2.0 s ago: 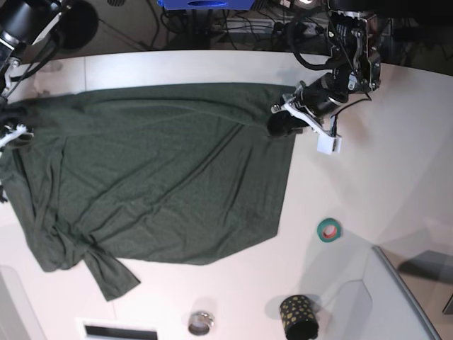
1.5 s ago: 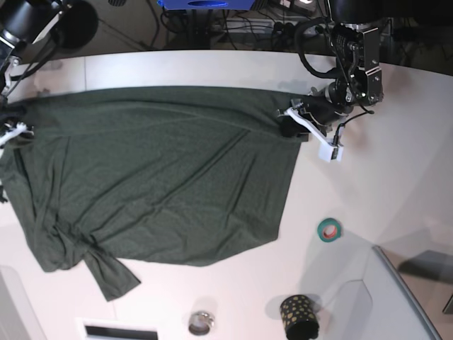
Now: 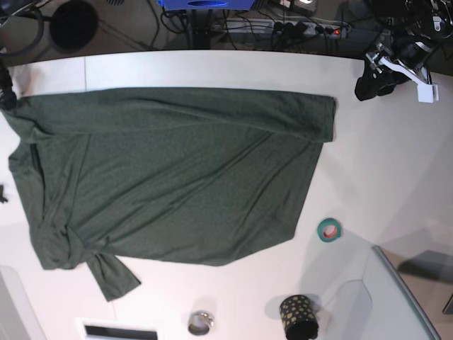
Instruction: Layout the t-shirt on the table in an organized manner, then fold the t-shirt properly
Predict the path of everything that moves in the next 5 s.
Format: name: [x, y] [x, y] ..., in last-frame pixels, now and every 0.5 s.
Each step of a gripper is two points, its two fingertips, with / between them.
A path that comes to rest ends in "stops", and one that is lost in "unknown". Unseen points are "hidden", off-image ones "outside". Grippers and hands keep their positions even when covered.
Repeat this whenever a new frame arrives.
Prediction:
dark green t-shirt: [160, 174] [160, 174] [160, 174] [160, 174] [160, 174] [160, 174] [159, 172] [158, 166] [154, 190] [151, 206] [148, 222]
robot's left gripper: [376, 92]/[359, 95] [372, 81]/[356, 86] [359, 71]/[342, 76] [355, 93]/[339, 99] [332, 100]/[318, 107] [324, 107]/[318, 111] [313, 107]/[313, 107] [326, 96]/[325, 96] [322, 157]/[321, 157] [291, 275]/[290, 275] [319, 293]/[318, 294]
robot's right gripper: [9, 111]/[4, 90] [20, 125]/[15, 104] [28, 115]/[28, 112] [29, 113]/[29, 111] [29, 113]/[29, 111] [29, 113]/[29, 111] [15, 117]/[15, 116] [6, 122]/[5, 121] [10, 186]/[10, 185] [5, 295]/[5, 294] outside

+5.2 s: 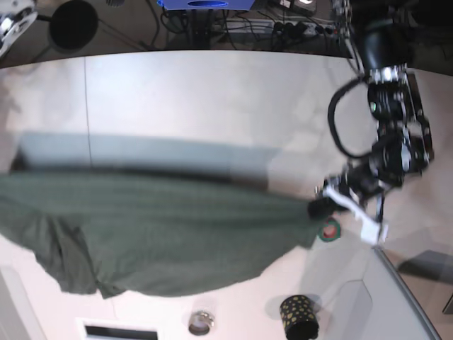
dark green t-shirt: [147, 228] [144, 175] [146, 165] [148, 157] [150, 154] [152, 149] [152, 146] stops
robot's left gripper: [314, 217]/[313, 217] [330, 140]/[329, 140] [331, 113]/[330, 113] [332, 98]/[331, 98] [331, 88]/[330, 88] [341, 87]/[340, 87] [335, 77]/[333, 77] [350, 85]/[325, 82] [378, 95]/[354, 95] [377, 88]/[353, 88] [377, 88]/[353, 89]
robot's right gripper: outside [8, 124]/[7, 123] [12, 97]/[12, 97] [11, 96]/[11, 95] [11, 94]/[11, 94] [12, 98]/[11, 97] [12, 100]/[9, 95] outside outside outside outside

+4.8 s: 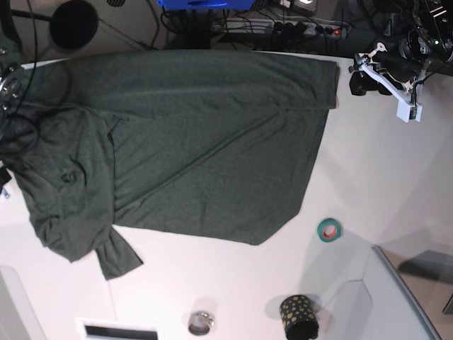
small black clip: [2, 178] [4, 181] [4, 181] [36, 171] [58, 169] [61, 173] [62, 170] [60, 170] [57, 170] [61, 172] [68, 177]
robot's right gripper: outside outside outside outside [20, 217]/[5, 208] [56, 176]/[40, 167] [58, 168]/[44, 161] [52, 174]/[40, 167] [54, 172]/[42, 165] [50, 166]/[47, 164] [63, 191]/[43, 182]

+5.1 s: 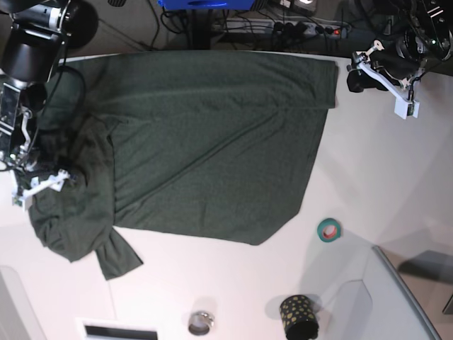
small black clip: [69, 178] [66, 178] [66, 176] [66, 175] [71, 166] [71, 162] [76, 151] [75, 153] [74, 157] [71, 162] [71, 160]
robot's right gripper: [65, 187]/[46, 178] [60, 184]/[43, 176] [62, 179]/[46, 172] [55, 177]/[51, 175] [67, 181]/[47, 173] [68, 173]/[48, 165] [73, 159]/[54, 151] [68, 162]/[56, 157] [62, 168]/[54, 165] [65, 176]/[47, 169] [72, 168]/[45, 157]

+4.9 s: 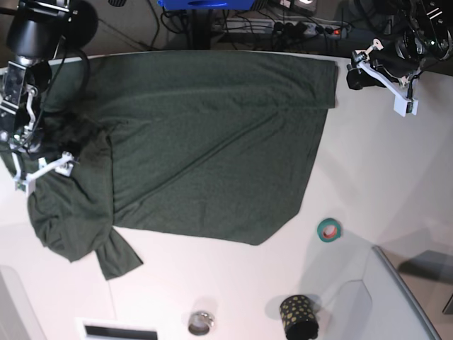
small black clip: [71, 160] [71, 160] [69, 163] [67, 167] [65, 171] [52, 178] hidden [152, 262] [151, 242] [145, 232] hidden
robot's right gripper: [73, 173]/[44, 161] [74, 166]/[49, 155] [70, 167]/[52, 159] [64, 167]/[55, 163] [57, 179]/[47, 175] [28, 188]/[19, 182] outside [117, 265]/[71, 268] [125, 252]/[80, 255] [119, 223]/[98, 222] [143, 205]/[142, 205]

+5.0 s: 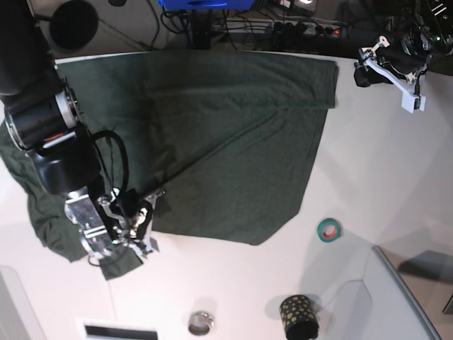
robot's left gripper: [381, 78]/[358, 80] [380, 78]/[357, 80] [379, 77]/[356, 80] [316, 137]/[292, 134] [311, 124]/[288, 121] [317, 102]/[294, 99] [326, 105]/[301, 102] [328, 160]/[303, 158] [334, 147]/[309, 144] [340, 142]/[316, 138] [340, 142]/[316, 138]
robot's right gripper: [143, 205]/[142, 205] [133, 237]/[133, 237] [133, 249]/[133, 249] [44, 200]/[44, 200] [32, 141]/[32, 141] [24, 129]/[23, 129] [18, 144]/[18, 144] [1, 211]/[0, 211] [18, 211]/outside [32, 196]/[11, 186] [21, 191]/[20, 191]

